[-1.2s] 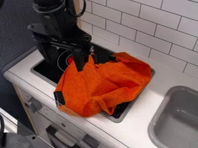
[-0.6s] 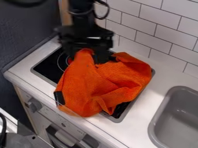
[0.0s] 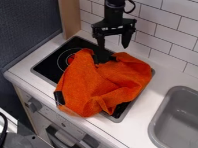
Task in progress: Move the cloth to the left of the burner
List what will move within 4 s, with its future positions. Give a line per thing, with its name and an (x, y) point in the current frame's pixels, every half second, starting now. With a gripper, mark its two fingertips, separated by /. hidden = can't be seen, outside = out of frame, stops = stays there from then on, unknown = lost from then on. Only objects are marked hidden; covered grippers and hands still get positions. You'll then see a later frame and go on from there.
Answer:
orange cloth: (99, 83) (99, 83) (99, 83) (99, 84) (98, 83) (95, 81) (88, 74) (82, 70) (83, 72)
black robot gripper: (102, 50)/(125, 48) (97, 56)/(119, 54) (95, 61)/(118, 60) (93, 67)/(117, 66) (94, 66)/(109, 65) (93, 62)/(98, 60) (80, 51)/(85, 49) (74, 48)/(80, 46) (71, 43)/(86, 39)

